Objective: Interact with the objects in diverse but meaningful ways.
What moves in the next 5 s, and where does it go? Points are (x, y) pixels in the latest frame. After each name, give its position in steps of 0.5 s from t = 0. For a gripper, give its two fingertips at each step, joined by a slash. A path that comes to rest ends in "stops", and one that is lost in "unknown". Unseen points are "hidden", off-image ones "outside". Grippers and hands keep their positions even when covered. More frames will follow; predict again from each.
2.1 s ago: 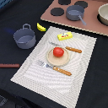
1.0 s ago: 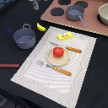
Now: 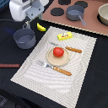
gray two-handled pot: (25, 38) (25, 38) (25, 38) (28, 39) (31, 41) stops
gripper: (29, 24)/(40, 16) (21, 34)/(33, 26) (12, 48)/(24, 38) (7, 56)/(15, 44) (3, 59)/(8, 46) (1, 62)/(4, 49) (2, 66)/(4, 52) (2, 68)/(5, 55) (3, 68)/(5, 57) (3, 66)/(4, 63) (1, 65)/(2, 62)

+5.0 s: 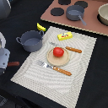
brown toy sausage: (9, 64) (15, 58) (23, 63) (32, 67) (41, 72) (44, 79) (45, 80) stops
gripper: (1, 65)/(2, 62) (6, 59)/(7, 56) (15, 62)/(17, 59) (25, 65)/(27, 63) (34, 69)/(36, 67) (37, 76)/(40, 73) (38, 77)/(43, 71) (37, 75)/(49, 62) (44, 63)/(55, 49) (54, 53)/(63, 41) (58, 50)/(66, 38)

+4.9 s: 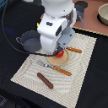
red toy tomato: (59, 52) (59, 52) (59, 52) (59, 52) (59, 52) (59, 52) (58, 52) (62, 48) (58, 40) (50, 34) (43, 28)
gripper: (57, 50)/(66, 38) (58, 50)/(66, 38) (57, 52)/(64, 40) (56, 53)/(63, 42) (55, 54)/(62, 43) (54, 56)/(61, 45) (56, 54)/(59, 48) (61, 50)/(65, 43) (56, 40)/(60, 33) (47, 35)/(50, 28) (41, 30)/(43, 24)

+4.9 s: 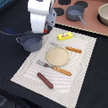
red toy tomato: (43, 29) (42, 27) (40, 28) (38, 30) (35, 32) (34, 37) (34, 43) (33, 43) (35, 41) (36, 40) (36, 40)
gripper: (42, 31)/(44, 24) (39, 29)/(40, 23) (38, 31)/(37, 24) (36, 33)/(35, 27) (33, 35)/(32, 29) (33, 35)/(32, 29) (34, 35)/(32, 25) (37, 28)/(35, 19) (42, 21)/(39, 13) (43, 17)/(43, 9) (40, 17)/(43, 9)

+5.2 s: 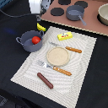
yellow toy banana: (41, 28) (41, 28) (41, 28) (41, 28) (41, 28) (41, 28) (42, 27) (43, 26) (44, 24) (44, 17) (44, 16)
gripper: (40, 18)/(43, 10) (38, 19)/(44, 11) (38, 21)/(45, 14) (38, 24)/(46, 18) (37, 28)/(45, 21) (37, 30)/(45, 24) (37, 31)/(44, 25) (39, 29)/(42, 27) (41, 26)/(43, 25) (41, 17)/(43, 16) (41, 16)/(43, 15)

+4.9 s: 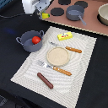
yellow toy banana: (44, 15) (42, 18) (38, 22) (34, 26) (27, 33) (23, 41) (24, 50) (24, 59) (25, 64) (26, 67) (26, 67)
gripper: (42, 16)/(44, 14) (39, 19)/(41, 17) (34, 24)/(36, 22) (30, 27)/(32, 25) (23, 33)/(26, 31) (18, 41)/(21, 39) (20, 50)/(23, 48) (19, 59)/(22, 57) (21, 64)/(24, 61) (20, 66)/(24, 62) (16, 65)/(26, 53)

